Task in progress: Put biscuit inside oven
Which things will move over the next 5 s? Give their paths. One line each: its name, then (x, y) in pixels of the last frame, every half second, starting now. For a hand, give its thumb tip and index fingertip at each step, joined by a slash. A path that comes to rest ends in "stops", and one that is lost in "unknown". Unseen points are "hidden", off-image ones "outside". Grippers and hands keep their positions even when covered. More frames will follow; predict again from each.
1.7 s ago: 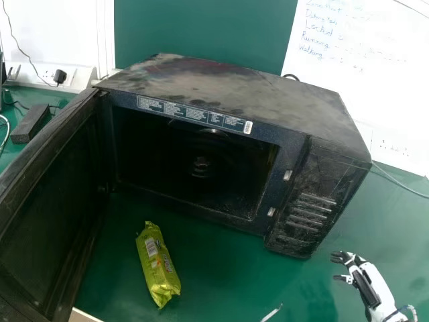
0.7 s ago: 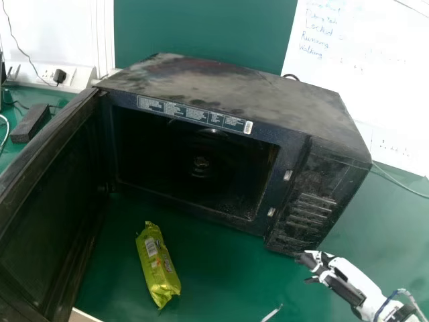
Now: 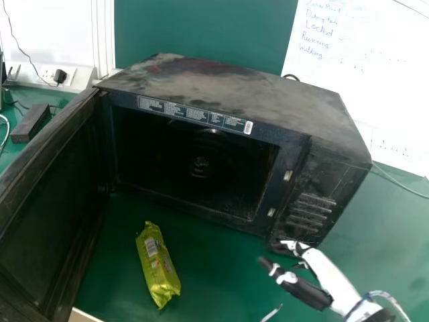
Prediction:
yellow-green biscuit packet: (158, 264) (158, 264) (158, 264) (158, 264) (158, 264) (158, 264) (156, 264) (154, 264) (147, 264) (150, 265) (154, 265)
right robot hand: (260, 260)/(270, 247) (223, 260)/(248, 238) (190, 261)/(229, 232) (181, 268)/(223, 237) (166, 264)/(207, 230) (151, 261)/(189, 228) (137, 261)/(167, 232) (124, 262)/(146, 235) (118, 267)/(135, 238) (124, 272)/(144, 239) (130, 276)/(153, 240)

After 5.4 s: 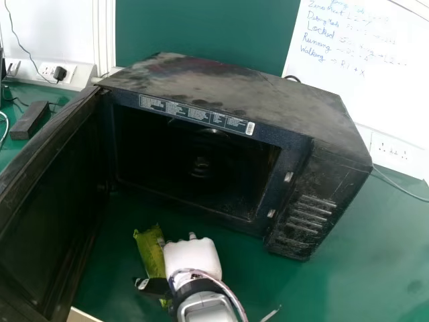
yellow-green biscuit packet: (157, 265) (158, 265) (159, 263) (155, 261) (156, 257) (158, 254) (164, 251) (175, 239) (182, 218) (183, 204) (185, 194)
right robot hand: (134, 280)/(160, 241) (144, 272)/(162, 241) (146, 268)/(160, 239) (142, 266)/(157, 237) (144, 263)/(160, 234) (146, 260)/(163, 235) (152, 256)/(171, 234) (163, 244)/(184, 225) (169, 223)/(191, 206) (171, 209)/(194, 193) (173, 199)/(195, 183)

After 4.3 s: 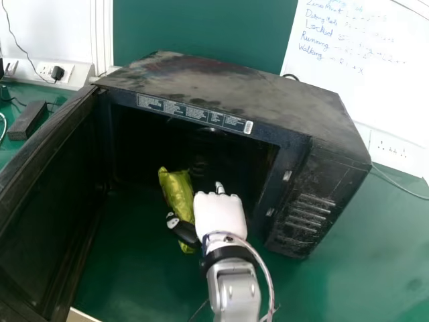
yellow-green biscuit packet: (183, 208) (184, 198) (185, 187) (187, 177) (187, 167) (188, 161) (189, 160) (189, 160) (194, 160) (195, 164) (195, 167)
right robot hand: (170, 213)/(193, 197) (172, 203)/(195, 187) (174, 193)/(196, 178) (176, 183)/(198, 168) (178, 172)/(197, 158) (179, 166)/(198, 152) (181, 165)/(200, 152) (181, 165)/(200, 152) (186, 166)/(204, 152) (185, 169)/(208, 148) (176, 166)/(204, 142)

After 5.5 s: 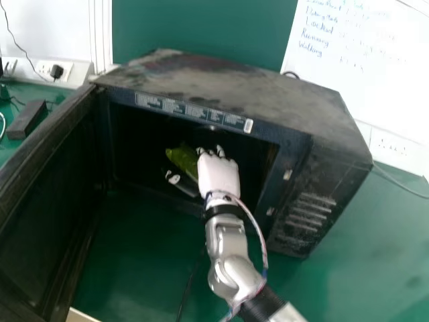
black microwave door: (48, 213) (48, 213) (48, 213) (48, 213) (48, 213) (52, 215) (57, 217) (62, 219) (140, 204) (184, 183) (193, 171)
left robot hand: outside outside outside outside outside outside outside outside (76, 207)/(111, 198) (85, 205)/(119, 197) (114, 198)/(146, 192)
right robot hand: (166, 172)/(198, 150) (166, 183)/(198, 158) (174, 192)/(206, 166) (187, 199)/(221, 173) (199, 207)/(236, 180) (240, 210)/(269, 193) (289, 212)/(308, 206) (337, 214)/(346, 219) (344, 217)/(351, 221) (354, 218)/(361, 224) (361, 222)/(368, 231)

